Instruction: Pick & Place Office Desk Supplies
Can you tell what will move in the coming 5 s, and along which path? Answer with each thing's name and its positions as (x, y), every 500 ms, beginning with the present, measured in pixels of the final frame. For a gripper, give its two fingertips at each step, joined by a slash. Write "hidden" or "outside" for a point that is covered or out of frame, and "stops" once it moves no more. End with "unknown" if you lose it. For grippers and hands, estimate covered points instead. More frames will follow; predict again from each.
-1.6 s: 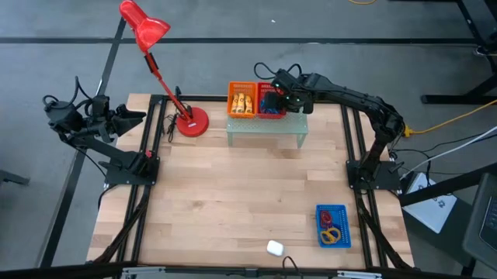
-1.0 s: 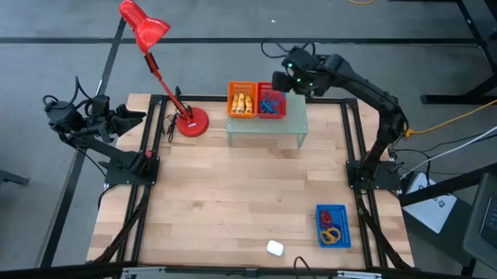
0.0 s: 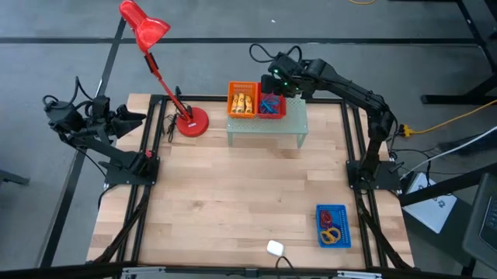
blue basket with scissors: (333, 226) (333, 226) (333, 226) (333, 226) (333, 226) (333, 226) (333, 226) (333, 226) (329, 226) (320, 224) (311, 223)
robot's left gripper: (148, 116)/(145, 122) (148, 116)/(145, 122) (148, 116)/(145, 122) (148, 117)/(145, 123) (148, 126)/(143, 133) (148, 126)/(143, 133) (150, 124)/(147, 130) stops
robot's right gripper: (276, 91)/(280, 91) (275, 92)/(277, 93) (267, 91)/(282, 93) (286, 113)/(301, 113) (299, 195)/(315, 199) (324, 216)/(340, 215) (309, 227)/(323, 226) (333, 217)/(349, 216) (341, 231)/(353, 228) (338, 228)/(349, 226) (333, 226)/(334, 226)

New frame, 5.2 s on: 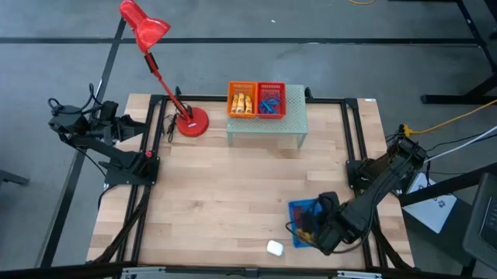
blue basket with scissors: (307, 222) (306, 164) (305, 106) (305, 82) (307, 81) (308, 87) (308, 96) (302, 96) (301, 98) (299, 102) (298, 102)
robot's left gripper: (151, 126)/(149, 129) (150, 124)/(146, 129) (146, 128)/(139, 135) (146, 127)/(139, 134) (147, 118)/(143, 124) stops
robot's right gripper: (322, 221)/(323, 221) (296, 155)/(296, 155) (308, 95)/(309, 95) (323, 86)/(323, 86) (312, 84)/(312, 84) (318, 87)/(319, 87) (318, 99)/(318, 99) (312, 100)/(312, 100) (311, 103)/(311, 103) stops

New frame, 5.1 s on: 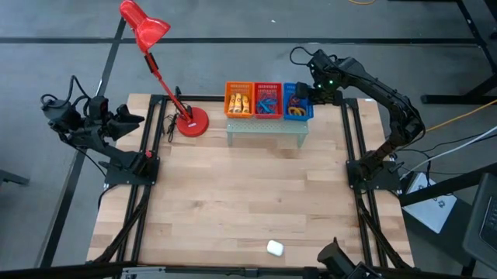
robot's left gripper: (146, 119)/(142, 125) (146, 119)/(142, 125) (146, 119)/(142, 125) (140, 111)/(135, 118) (97, 88)/(89, 94) (91, 95)/(82, 104) (107, 110)/(103, 120) (143, 119)/(141, 128) (179, 118)/(182, 124) (188, 122)/(191, 127) (190, 125)/(193, 131)
robot's right gripper: (308, 105)/(308, 105) (307, 103)/(310, 104) (303, 83)/(310, 85) (293, 68)/(299, 70) (319, 68)/(318, 65) (335, 126)/(328, 114) (356, 163)/(349, 153) (357, 167)/(351, 158) (356, 169)/(350, 159) (345, 175)/(339, 167) (332, 183)/(326, 175)

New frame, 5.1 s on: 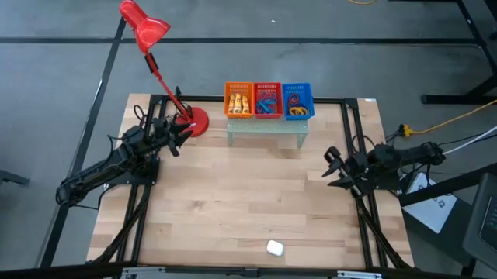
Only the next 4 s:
robot's right gripper: (328, 184)/(323, 177) (317, 169)/(315, 162) (315, 164)/(314, 156) stops

